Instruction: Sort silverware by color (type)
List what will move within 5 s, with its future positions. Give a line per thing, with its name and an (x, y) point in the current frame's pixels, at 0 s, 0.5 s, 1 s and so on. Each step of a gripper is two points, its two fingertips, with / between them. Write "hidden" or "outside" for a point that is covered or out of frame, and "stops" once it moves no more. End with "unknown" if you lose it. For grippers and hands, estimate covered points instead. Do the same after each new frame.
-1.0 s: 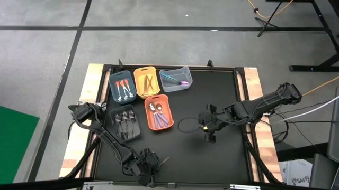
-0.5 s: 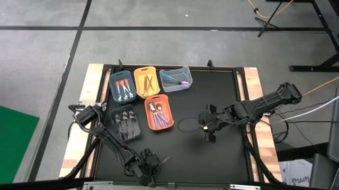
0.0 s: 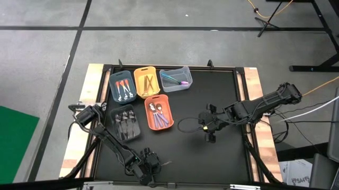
silver metal utensil: (162, 165) (162, 165) (162, 166) (154, 153) (142, 131) (133, 121) (130, 122) (129, 125) stops
robot's left gripper: (157, 166)/(157, 167) (157, 167)/(157, 167) (157, 168)/(157, 168) (155, 157)/(155, 158) (140, 130)/(140, 130) (124, 115)/(124, 115) (121, 117)/(121, 118) (123, 123)/(123, 123) (124, 121)/(124, 121) (126, 119)/(124, 120) (131, 115)/(130, 117)
robot's right gripper: (198, 128)/(199, 124) (198, 128)/(199, 124) (198, 128)/(199, 124) (198, 128)/(199, 124) (201, 126)/(201, 123) (204, 118)/(203, 114) (200, 108)/(200, 103) (204, 109)/(203, 105) (211, 105)/(211, 102) (211, 107)/(211, 103) (214, 106)/(214, 103)

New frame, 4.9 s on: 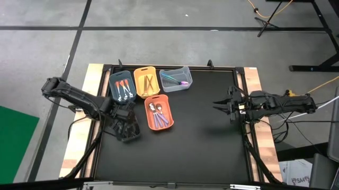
robot's left gripper: (129, 117)/(128, 118) (132, 101)/(132, 104) (125, 94)/(125, 96) (127, 96)/(127, 99) (129, 95)/(130, 97) (134, 99)/(134, 101) stops
robot's right gripper: (213, 107)/(213, 103) (217, 106)/(217, 102) (219, 106)/(219, 102) (220, 108)/(219, 104) (218, 110)/(218, 106) (213, 112)/(213, 109) stops

